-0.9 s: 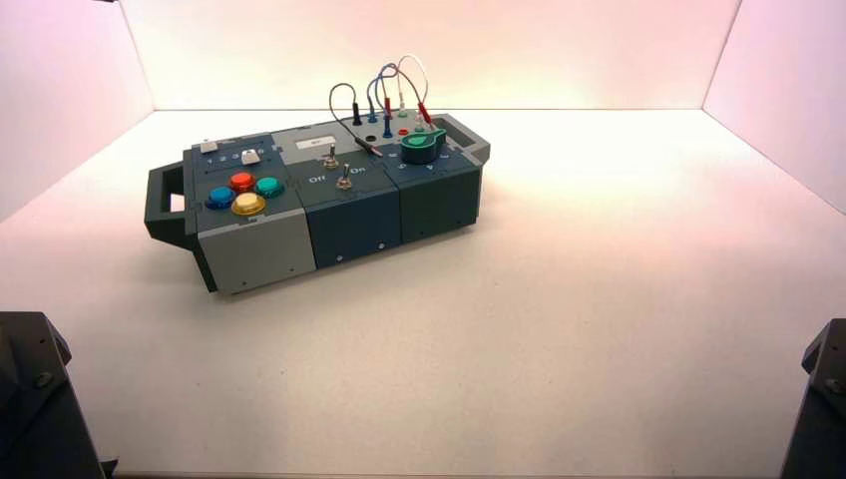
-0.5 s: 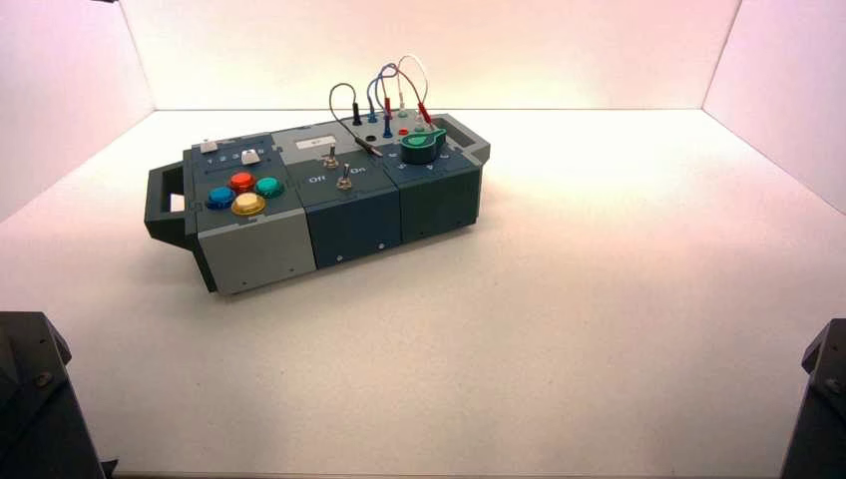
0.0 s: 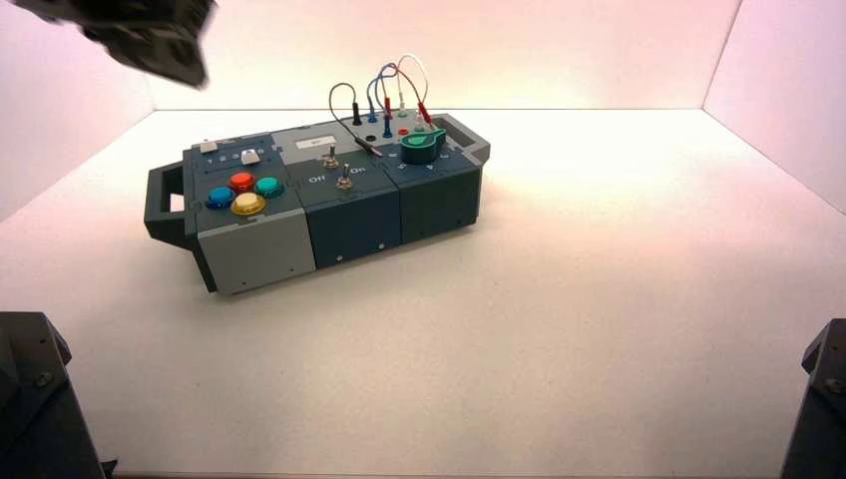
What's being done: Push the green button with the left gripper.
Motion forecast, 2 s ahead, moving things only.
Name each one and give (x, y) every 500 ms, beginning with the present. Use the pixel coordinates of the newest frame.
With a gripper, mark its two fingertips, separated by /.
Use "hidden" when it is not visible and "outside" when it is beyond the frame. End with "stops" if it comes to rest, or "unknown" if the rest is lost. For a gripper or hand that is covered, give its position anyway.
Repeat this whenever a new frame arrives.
left gripper: (197, 87)/(204, 85) (234, 131)/(241, 129) (259, 165)/(266, 164) (262, 183)/(268, 181) (263, 185)/(270, 184)

